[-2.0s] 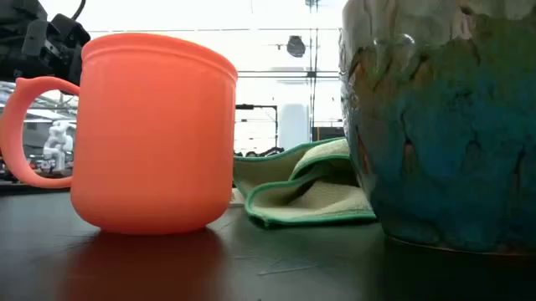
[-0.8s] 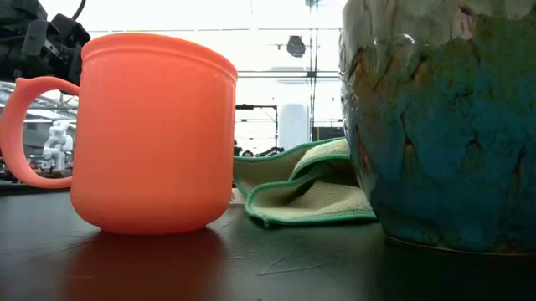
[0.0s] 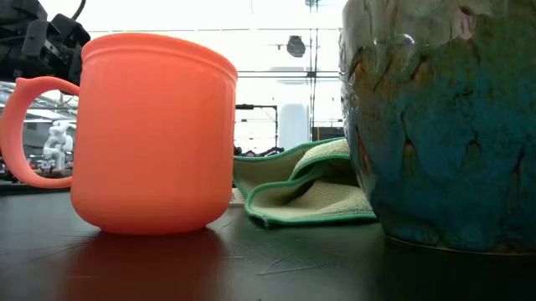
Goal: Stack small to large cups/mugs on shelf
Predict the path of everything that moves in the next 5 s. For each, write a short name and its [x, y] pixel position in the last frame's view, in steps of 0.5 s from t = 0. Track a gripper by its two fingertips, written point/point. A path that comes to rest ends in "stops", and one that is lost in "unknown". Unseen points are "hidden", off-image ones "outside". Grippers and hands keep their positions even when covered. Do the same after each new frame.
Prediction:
left gripper: [126, 92]/[107, 117] [126, 92]/[107, 117] [126, 92]/[107, 117] [126, 92]/[107, 117] [126, 92]/[107, 117] [126, 92]/[107, 117] [126, 92]/[107, 117] [126, 92]/[107, 117] [126, 88]/[107, 114] [127, 71]/[109, 99] [135, 51]/[119, 85]

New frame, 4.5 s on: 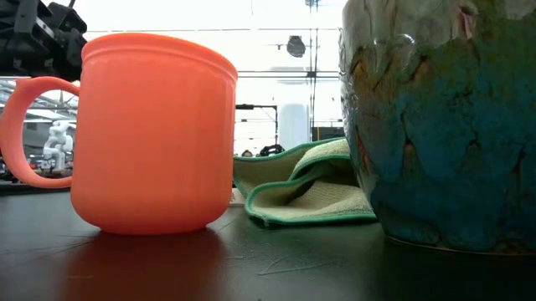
left gripper: [127, 71]/[109, 99] [135, 51]/[119, 85] [143, 31]/[130, 71] [162, 22]/[152, 58] [182, 14]/[174, 45] [204, 4]/[199, 31] [230, 0]/[225, 21] [262, 0]/[256, 12] [285, 0]/[278, 8] outside outside

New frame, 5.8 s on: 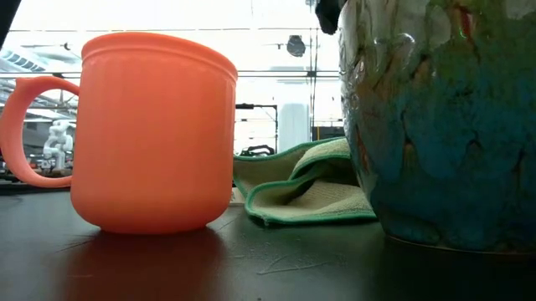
left gripper: [360, 8]/[329, 33] [342, 0]/[312, 28] [353, 0]/[324, 4] [366, 5]/[331, 17] [379, 9]/[337, 31] [385, 22]/[335, 46] [390, 37]/[331, 62] [396, 49]/[331, 74] [400, 60]/[334, 86] [398, 63]/[336, 89] [389, 62]/[340, 84]

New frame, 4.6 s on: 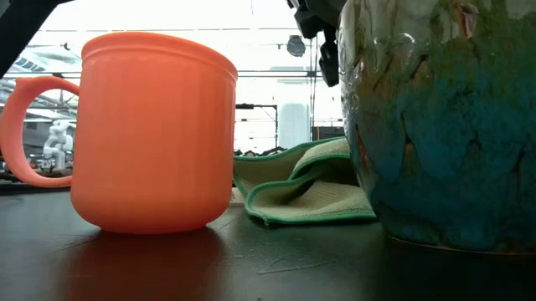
teal glazed ceramic mug: [452, 119] [447, 118] [432, 115] [425, 105] [423, 104] [403, 88] [370, 63] [337, 37] [288, 38] [278, 40] [260, 31]
left gripper: [398, 64]/[337, 89] [386, 62]/[341, 83] [368, 59]/[348, 74] [356, 48]/[348, 59] [358, 48]/[349, 57] [346, 39]/[338, 45] [324, 23]/[318, 27] [303, 6]/[298, 8] [262, 4]/[258, 8] [253, 3]/[248, 8] [241, 0]/[237, 2]

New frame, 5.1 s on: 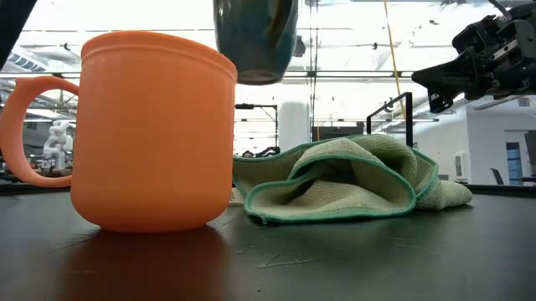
teal glazed ceramic mug: [255, 29] [258, 43] [255, 69] [243, 84] [234, 89] [234, 102] [235, 115] [235, 122] [235, 127] [234, 135] [234, 139]
left gripper: [238, 0]/[234, 0] [242, 15]/[238, 19] [239, 47]/[234, 50] [228, 67]/[224, 69] [219, 74]/[215, 76] [219, 87]/[215, 89] [219, 101]/[215, 103] [219, 108]/[215, 110] [219, 113]/[215, 115] [217, 121]/[213, 123] [216, 125]/[212, 126]

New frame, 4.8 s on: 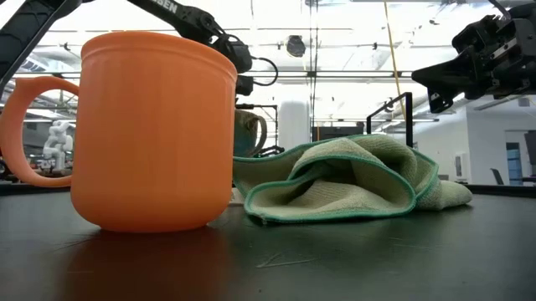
left gripper: [216, 125]/[212, 126] [217, 125]/[213, 126] [222, 123]/[218, 125] [222, 123]/[218, 125] [222, 125]/[216, 126] [222, 128]/[209, 129] [227, 126]/[204, 128] [227, 122]/[201, 124] [223, 108]/[196, 110] [216, 87]/[186, 90] [207, 64]/[174, 63]

